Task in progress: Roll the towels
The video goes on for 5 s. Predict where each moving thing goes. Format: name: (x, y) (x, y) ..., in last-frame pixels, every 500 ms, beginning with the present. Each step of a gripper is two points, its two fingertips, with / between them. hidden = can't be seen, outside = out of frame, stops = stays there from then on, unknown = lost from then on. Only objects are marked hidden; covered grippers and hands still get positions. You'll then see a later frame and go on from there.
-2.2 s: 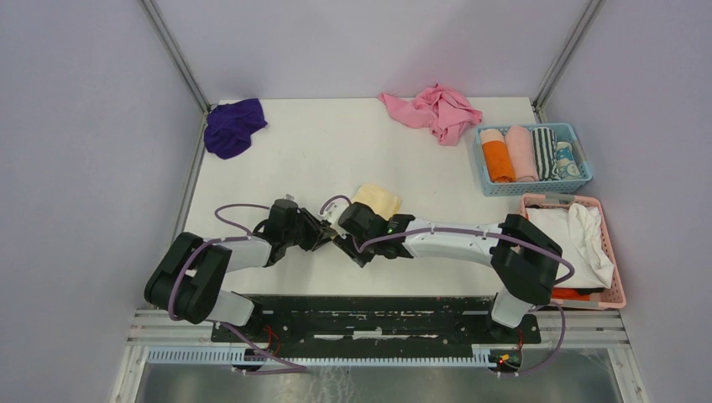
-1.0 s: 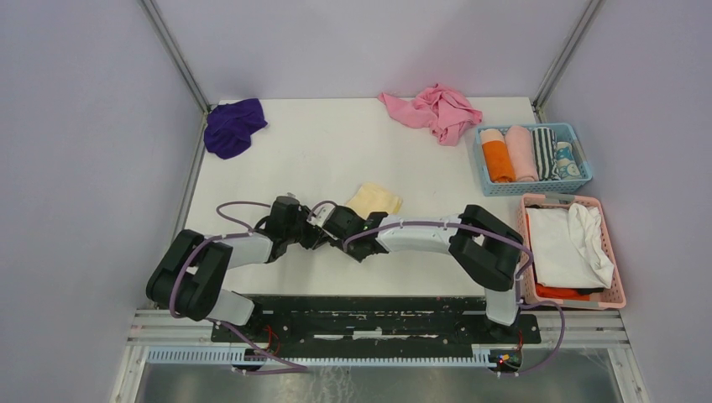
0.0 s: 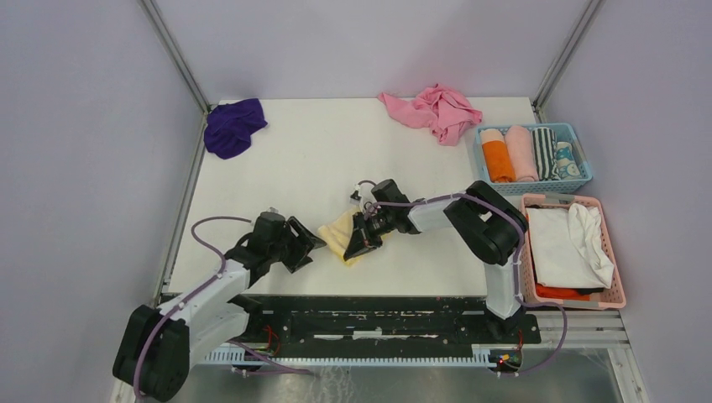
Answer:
yellow towel: (354, 234) (355, 234) (356, 233) (361, 228) (360, 228) (360, 231) (355, 237) (358, 234) (361, 234) (364, 235) (368, 229)
robot's left gripper: (311, 258)/(324, 243) (321, 244)/(332, 231) (330, 238)/(330, 238) (330, 240)/(330, 240) (330, 241)/(330, 240) (324, 243)/(332, 235) (314, 242)/(325, 229) (320, 249)/(332, 236) (334, 240)/(341, 231) (341, 237)/(346, 232) (341, 237)/(346, 232)
robot's right gripper: (346, 257)/(346, 257) (349, 259)/(349, 259) (352, 258)/(356, 257) (347, 263)/(356, 250) (346, 264)/(351, 254) (346, 263)/(346, 263) (345, 259)/(345, 259) (354, 255)/(354, 255) (356, 254)/(356, 254) (360, 253)/(368, 249) (348, 255)/(356, 245)

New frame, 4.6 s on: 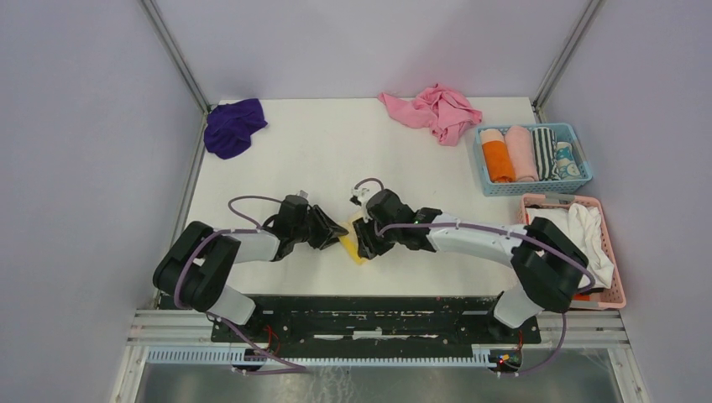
robot's left gripper: (341, 237)/(346, 232) (341, 237)/(346, 232) (336, 242)/(341, 236) (311, 253)/(324, 237) (318, 255)/(330, 240) (338, 238)/(344, 231) stops
robot's right gripper: (359, 253)/(367, 248) (350, 256)/(357, 247) (353, 255)/(356, 251) (348, 258)/(348, 258) (350, 256)/(350, 256) (355, 254)/(356, 255) (359, 257)/(368, 249) (350, 264)/(356, 254) (356, 261)/(361, 250) (358, 259)/(363, 247) (363, 248)/(363, 248)

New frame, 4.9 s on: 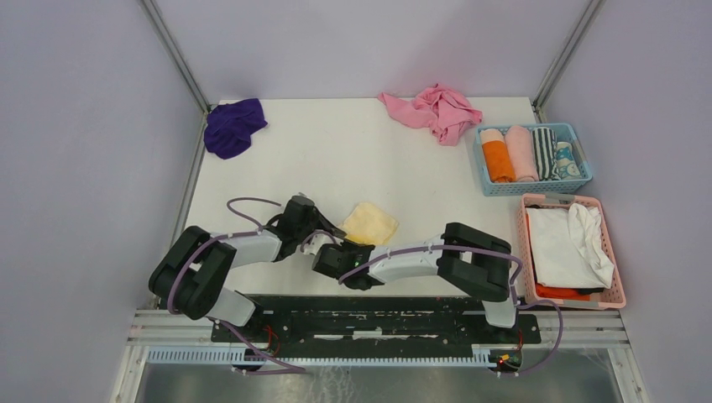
yellow towel: (368, 228) (355, 239) (354, 239) (358, 241) (362, 241) (365, 238) (368, 234) (371, 231) (373, 228) (372, 228) (363, 236)
robot's left gripper: (341, 238)/(344, 235) (314, 248)/(326, 236) (313, 255)/(325, 241) (329, 249)/(340, 236) (344, 241)/(350, 233) (345, 241)/(350, 234) (345, 241)/(350, 234) (347, 239)/(353, 232) stops
robot's right gripper: (362, 250)/(364, 246) (354, 256)/(354, 256) (355, 255)/(355, 255) (360, 258)/(360, 258) (363, 255)/(366, 255) (364, 257)/(376, 244) (363, 264)/(369, 248) (366, 258)/(371, 242) (372, 249)/(377, 234) (375, 248)/(379, 232) (377, 242)/(379, 237)

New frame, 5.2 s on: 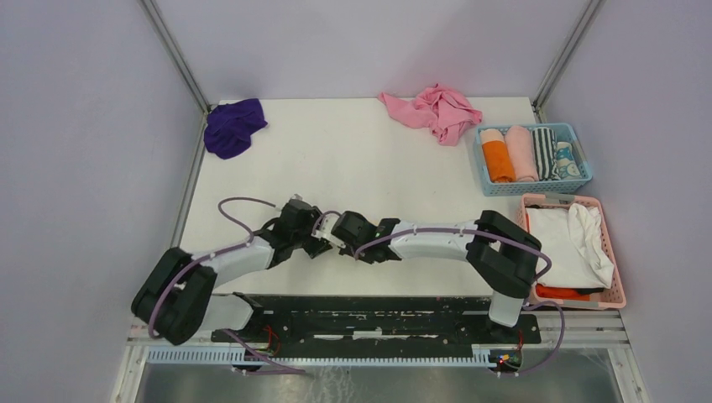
yellow towel: (358, 239) (357, 240) (355, 241) (354, 242) (352, 235) (350, 229) (350, 227) (352, 233) (352, 237) stops
robot's left gripper: (331, 244)/(343, 233) (309, 255)/(323, 242) (327, 251)/(337, 239) (338, 243)/(345, 234) (340, 239)/(348, 230) (342, 236)/(351, 226) (332, 240)/(343, 226) (332, 239)/(342, 225) (339, 231)/(347, 219) (344, 229)/(346, 225) (340, 233)/(342, 228)
robot's right gripper: (366, 250)/(366, 249) (350, 258)/(350, 258) (350, 258)/(351, 258) (357, 250)/(367, 245) (349, 256)/(360, 236) (358, 250)/(363, 236) (361, 241)/(363, 237) (353, 247)/(355, 243) (352, 249)/(354, 245) (355, 254)/(365, 241) (350, 253)/(362, 239)

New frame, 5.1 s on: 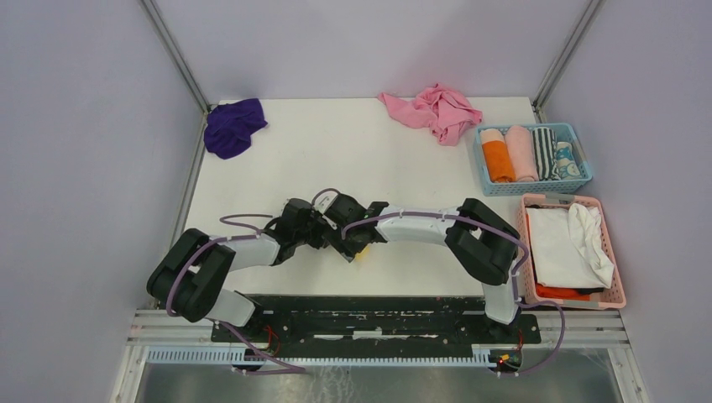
yellow towel: (353, 240) (358, 234) (397, 199) (500, 146) hidden hidden (565, 159) (561, 158) (559, 157) (555, 157) (553, 156)
robot's left gripper: (340, 233)/(342, 228) (338, 234)/(342, 225) (302, 206)/(312, 190) (262, 175)/(286, 164) (261, 185)/(290, 176) (256, 189)/(284, 180) stops
robot's right gripper: (347, 254)/(359, 239) (354, 246)/(357, 242) (394, 221)/(398, 217) (501, 146)/(508, 144) (565, 143)/(572, 142) (572, 168)/(578, 167) (556, 170)/(561, 169) (549, 170)/(555, 169) (545, 169)/(560, 168) (542, 166)/(564, 166) (540, 158)/(572, 160)

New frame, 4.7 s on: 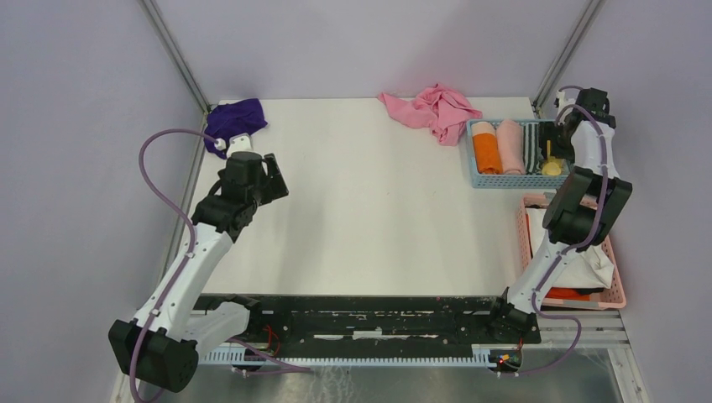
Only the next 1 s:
robot's left gripper: (252, 191)/(280, 182) (253, 184)/(282, 176) (237, 188)/(268, 179)
robot's right gripper: (542, 161)/(569, 161) (547, 141)/(582, 149) (516, 167)/(556, 172)

